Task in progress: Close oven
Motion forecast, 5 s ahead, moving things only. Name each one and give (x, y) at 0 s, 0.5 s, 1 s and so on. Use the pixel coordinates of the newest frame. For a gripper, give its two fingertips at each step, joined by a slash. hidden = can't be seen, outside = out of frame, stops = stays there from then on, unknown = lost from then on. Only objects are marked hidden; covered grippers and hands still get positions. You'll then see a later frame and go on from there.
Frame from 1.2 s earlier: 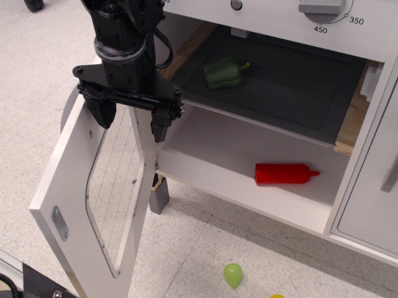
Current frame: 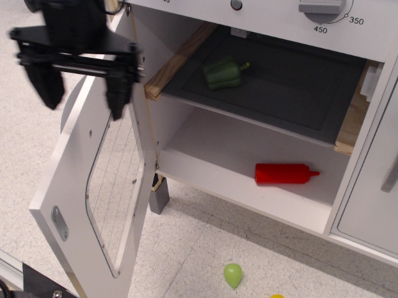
white oven door with window and gray handle: (103, 175) (116, 173) (128, 171) (141, 169) (182, 159) (210, 151) (211, 150) (211, 150) (213, 149) (221, 144) (237, 129)
black two-finger gripper: (53, 109)/(117, 119) (74, 126)/(139, 131) (94, 144)/(160, 143) (114, 162)/(182, 155) (184, 140)/(242, 125) (236, 111)/(292, 93) (200, 111)/(269, 102) (156, 162)/(223, 165) (178, 197)/(238, 205) (223, 190)/(280, 195) (259, 167)/(312, 165)

